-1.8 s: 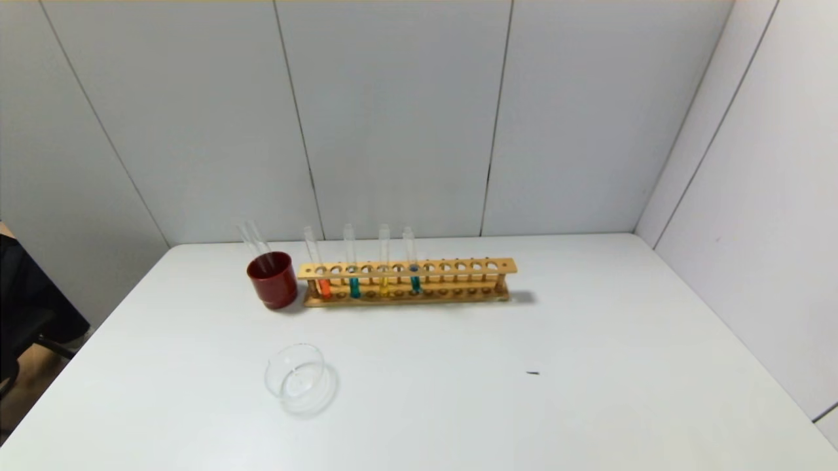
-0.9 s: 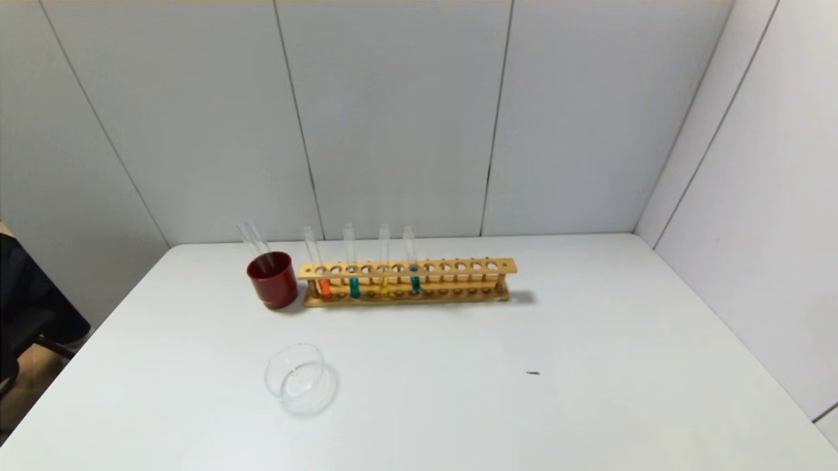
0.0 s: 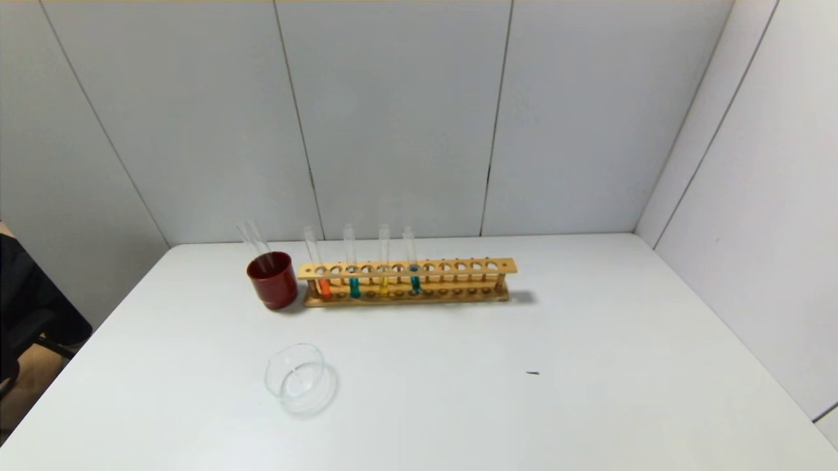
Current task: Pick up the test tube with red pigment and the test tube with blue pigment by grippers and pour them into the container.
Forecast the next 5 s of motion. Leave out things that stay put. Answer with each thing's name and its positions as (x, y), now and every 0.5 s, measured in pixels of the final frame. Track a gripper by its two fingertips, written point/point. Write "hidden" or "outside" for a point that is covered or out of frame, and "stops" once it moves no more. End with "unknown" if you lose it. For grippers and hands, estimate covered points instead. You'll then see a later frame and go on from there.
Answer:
test tube with red pigment: (317, 263) (317, 263) (317, 263) (317, 263) (317, 263) (317, 263) (317, 263) (318, 261) (301, 216) (261, 202) (227, 243)
robot's left gripper: outside (117, 131)/(188, 136) (215, 193)/(270, 196) (261, 231)/(309, 235) (277, 241)/(323, 245) (292, 239)/(334, 243) (317, 240)/(331, 242) (319, 239)/(326, 240) (305, 198)/(313, 199) (260, 147)/(270, 148) (217, 220)/(227, 227)

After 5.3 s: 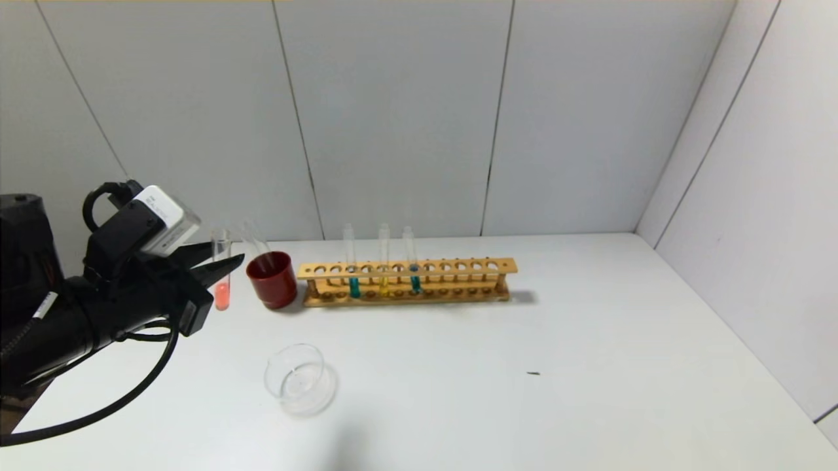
test tube with red pigment: (221, 270) (248, 272) (252, 284) (259, 291) (261, 291) (261, 291) (262, 290) (263, 290) (264, 294) (264, 302) (255, 300)
robot's left gripper: (224, 242)/(234, 250) (254, 252)/(262, 262) (260, 275)/(266, 284) (267, 280)/(272, 289) (268, 278)/(273, 288) (265, 282)/(269, 292) (274, 285)/(277, 295) (274, 284)/(276, 293) (276, 289)/(278, 298) (280, 306)/(281, 316) (263, 304)/(264, 312)

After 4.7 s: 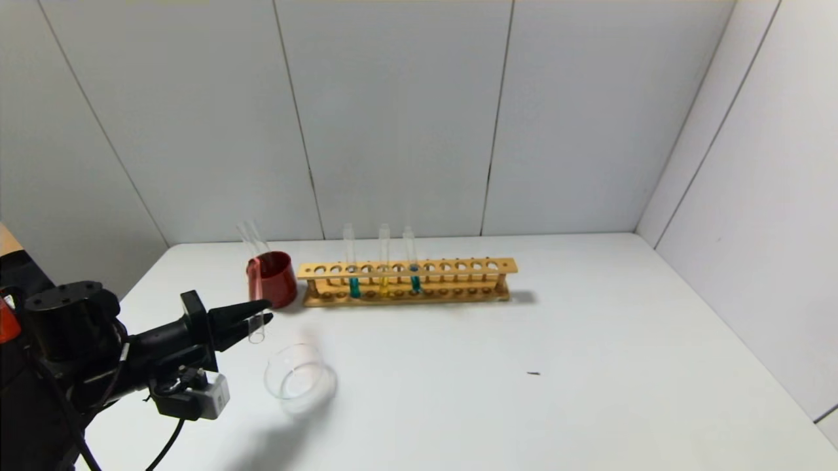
test tube with red pigment: (255, 300) (255, 301) (266, 296) (269, 294) (272, 293) (275, 292) (275, 289) (276, 286) (275, 283) (265, 280) (255, 258)
robot's left gripper: (268, 305)/(269, 314) (266, 307)/(266, 315) (276, 302)/(277, 310) (280, 301)/(280, 308) (283, 300)/(283, 307) (285, 302)/(285, 308) (284, 301)/(284, 306) (286, 301)/(285, 305) (285, 301)/(284, 304) (277, 296)/(275, 302) (264, 243)/(266, 252)

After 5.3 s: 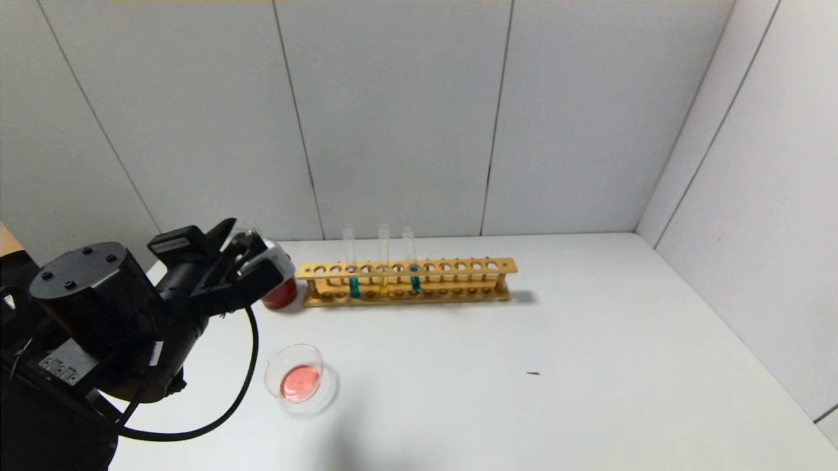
test tube with red pigment: (249, 243) (250, 229) (257, 221) (263, 222) (266, 230) (269, 244) (274, 255) (276, 256) (279, 258) (279, 258) hidden
robot's left gripper: (234, 225)/(241, 234) (223, 204)/(235, 208) (251, 198)/(263, 199) (259, 197)/(269, 197) (259, 207)/(269, 207) (264, 222)/(274, 222) (266, 234)/(281, 234) (240, 226)/(290, 227) (232, 191)/(295, 197) (248, 210)/(323, 223) (279, 225)/(350, 238)

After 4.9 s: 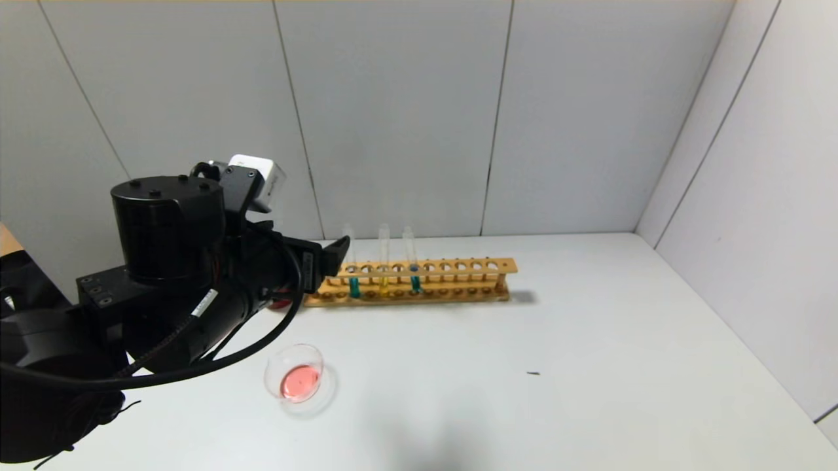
test tube with blue pigment: (352, 262) (352, 262) (352, 262) (350, 255) (347, 244) (344, 233) (321, 237) (294, 244) (267, 253) (242, 264) (248, 280)
robot's left gripper: (273, 223)/(346, 235) (298, 225)/(359, 233) (315, 230)/(368, 236) (327, 231)/(375, 236) (343, 231)/(359, 233) (343, 213)/(352, 214) (332, 177)/(341, 178) (308, 159)/(319, 161) (274, 221)/(283, 228) (258, 237)/(263, 248) (269, 274)/(273, 286)

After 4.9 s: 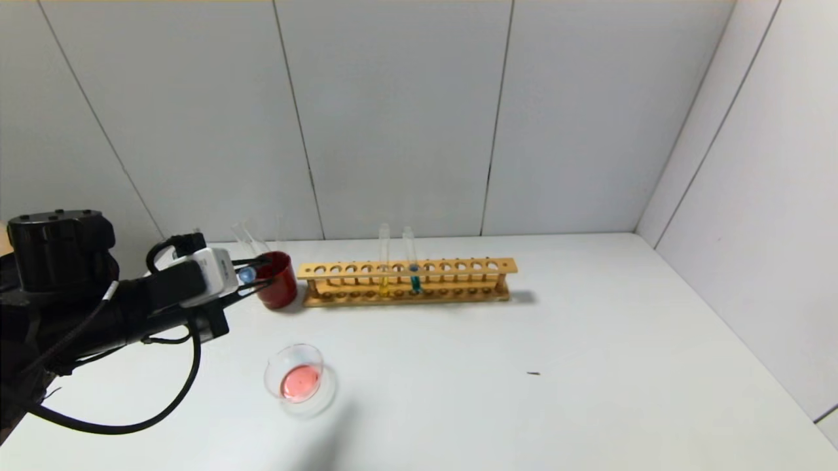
test tube with blue pigment: (246, 275) (254, 293) (250, 283) (250, 281) (253, 283) (256, 284) (265, 283) (272, 285) (274, 290) stops
robot's left gripper: (267, 264)/(271, 275) (273, 278)/(277, 289) (264, 268)/(268, 279) (273, 277)/(276, 288) (278, 278)/(280, 289) (276, 287)/(277, 296) (284, 286)/(285, 294) (293, 294)/(293, 303) (294, 302)/(294, 310) stops

